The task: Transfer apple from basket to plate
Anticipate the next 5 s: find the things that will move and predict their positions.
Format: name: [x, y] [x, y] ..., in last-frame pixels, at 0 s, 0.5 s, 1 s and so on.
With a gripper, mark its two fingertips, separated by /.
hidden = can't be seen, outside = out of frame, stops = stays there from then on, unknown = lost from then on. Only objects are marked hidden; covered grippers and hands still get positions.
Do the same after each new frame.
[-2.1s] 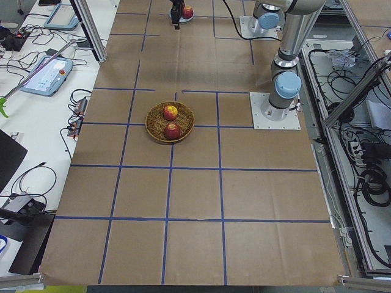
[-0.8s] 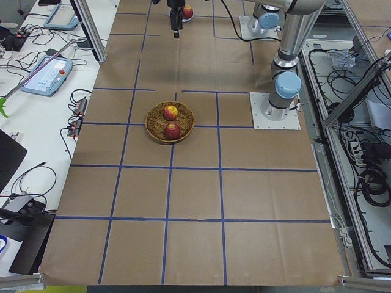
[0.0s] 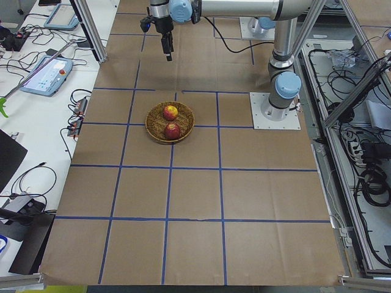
red-yellow apple: [170, 113] [170, 113] [170, 113] [170, 113] [170, 113] [167, 106] [160, 96] [163, 82] [167, 69] [170, 56] [170, 56]
robot's left gripper: [170, 66]/[171, 58] [163, 93]/[167, 83] [159, 112]/[164, 101] [163, 117]/[167, 105] [169, 120]/[174, 107] [171, 118]/[174, 110] [162, 103]/[164, 96] [167, 75]/[167, 68] [172, 60]/[172, 55] stops

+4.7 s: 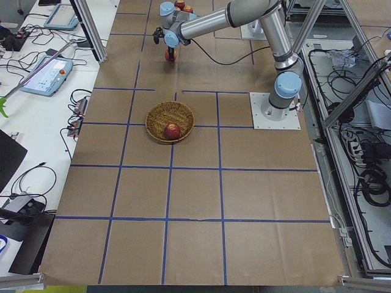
robot's left gripper: [173, 61]/[173, 56] [173, 61]/[173, 55] [174, 59]/[174, 50] [176, 47]/[177, 37] [190, 37]/[193, 26] [194, 32]/[198, 20] [194, 35]/[198, 24] [197, 48]/[200, 36] stops
robot's right gripper: outside outside outside outside outside outside [179, 14]/[181, 6] [172, 32]/[175, 23] [168, 49]/[170, 39] [168, 57]/[170, 47] [171, 60]/[172, 51]

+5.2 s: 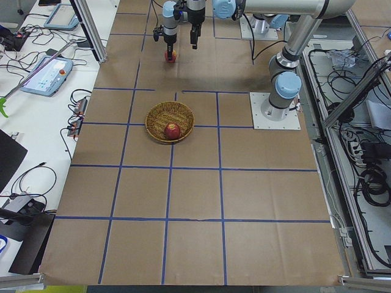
robot's right gripper: [171, 60]/[172, 52] [166, 50]/[167, 44] [166, 14]/[167, 8] outside outside [180, 1]/outside [180, 3]/outside [180, 2]/outside outside outside outside

